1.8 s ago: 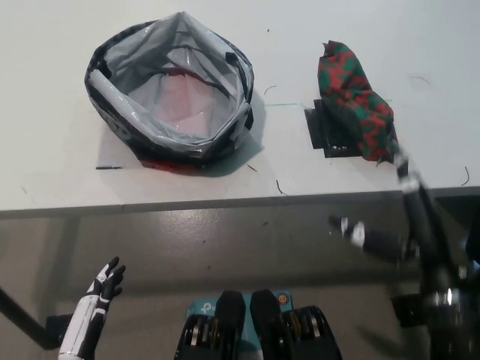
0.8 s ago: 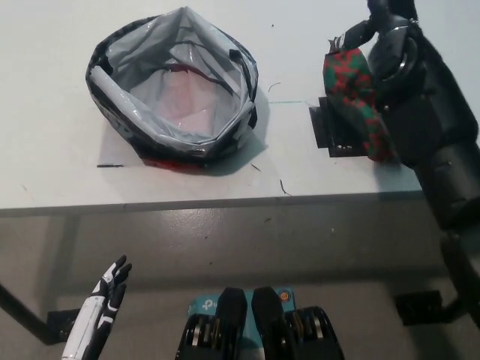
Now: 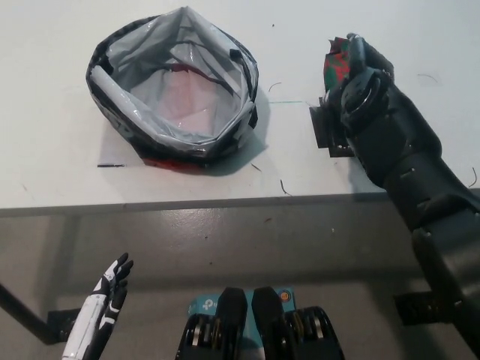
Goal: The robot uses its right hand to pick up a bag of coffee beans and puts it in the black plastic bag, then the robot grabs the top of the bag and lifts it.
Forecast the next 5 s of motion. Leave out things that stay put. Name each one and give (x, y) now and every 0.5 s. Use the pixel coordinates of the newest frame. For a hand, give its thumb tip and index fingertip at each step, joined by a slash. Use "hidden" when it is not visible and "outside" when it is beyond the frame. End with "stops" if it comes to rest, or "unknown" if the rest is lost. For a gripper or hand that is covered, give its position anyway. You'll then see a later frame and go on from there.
red and green coffee bean bag: (361, 103) (361, 103) (362, 101) (373, 96) (382, 94) (365, 78) (339, 22) (268, 2) (201, 15) (187, 41) (183, 49)
left robot hand: (124, 287)/(126, 254) (125, 289)/(127, 254) (126, 283)/(128, 247) (127, 279)/(129, 242) (128, 277)/(130, 241) (129, 277)/(131, 241) (131, 279)/(132, 242) (134, 281)/(135, 243) (137, 282)/(137, 244) (140, 281)/(140, 243) (141, 276)/(142, 238)
right robot hand: (323, 102)/(349, 37) (335, 110)/(371, 50) (346, 120)/(375, 72) (362, 113)/(389, 85) (374, 97)/(402, 89) (361, 71)/(387, 71) (341, 13)/(362, 13) outside (179, 7)/(203, 4) (180, 41)/(201, 15) (181, 54)/(194, 14)

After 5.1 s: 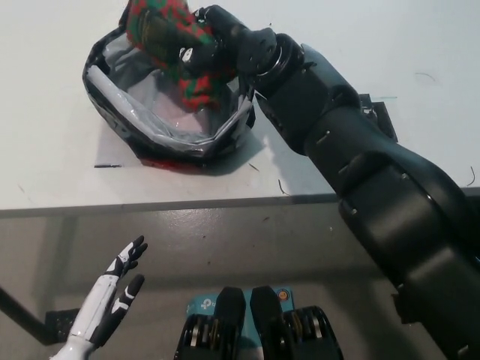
red and green coffee bean bag: (181, 49) (184, 74) (185, 89) (185, 89) (185, 89) (185, 89) (187, 88) (193, 84) (191, 81) (189, 76) (191, 70)
black plastic bag: (170, 88) (172, 88) (173, 88) (173, 88) (173, 88) (173, 89) (176, 89) (178, 88) (178, 88) (176, 83) (182, 68)
left robot hand: (142, 275)/(143, 237) (143, 270)/(144, 231) (144, 267)/(145, 227) (146, 268)/(147, 228) (147, 269)/(148, 229) (149, 269)/(148, 228) (149, 268)/(148, 227) stops
right robot hand: (181, 55)/(192, 13) (188, 65)/(198, 7) (200, 57)/(218, 1) (212, 48)/(232, 0) (215, 71)/(230, 5) (223, 87)/(235, 26) (235, 96)/(254, 46) (247, 112)/(266, 74) (255, 95)/(270, 77) (261, 64)/(273, 62) (266, 21)/(271, 22)

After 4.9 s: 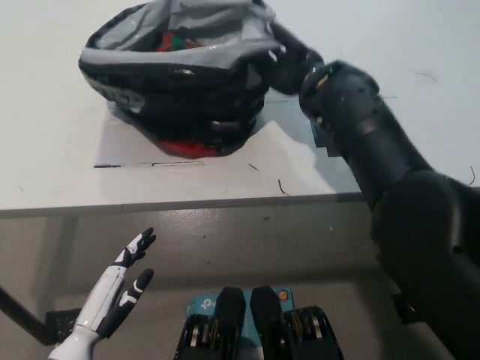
red and green coffee bean bag: (191, 70) hidden hidden hidden hidden hidden hidden (189, 90) (188, 84) stops
black plastic bag: (180, 73) (190, 48) (225, 26) (206, 7) (206, 11) (194, 52) (184, 85) (187, 89) (186, 84) stops
left robot hand: (151, 269)/(151, 228) (152, 268)/(153, 227) (157, 272)/(160, 229) (163, 275)/(165, 232) (171, 277)/(175, 233) (179, 277)/(183, 232) (186, 277)/(189, 230) (188, 276)/(189, 229) (188, 275)/(191, 229) (191, 276)/(192, 230) (188, 271)/(190, 229)
right robot hand: (266, 21)/(271, 22) outside outside outside outside outside (151, 24)/(167, 12) (230, 51)/(244, 25) outside outside outside

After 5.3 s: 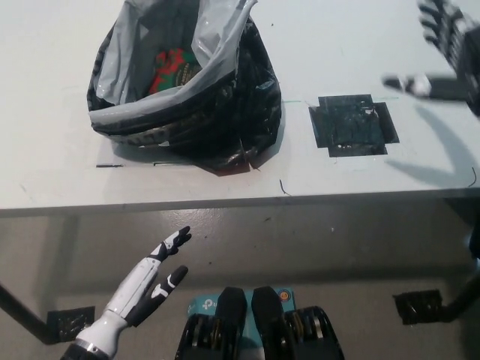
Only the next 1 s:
left robot hand: (186, 267)/(189, 227) (183, 259)/(186, 220) (177, 267)/(179, 229)
right robot hand: (384, 82)/(421, 0) (383, 236)/(425, 141) (355, 301)/(396, 227)

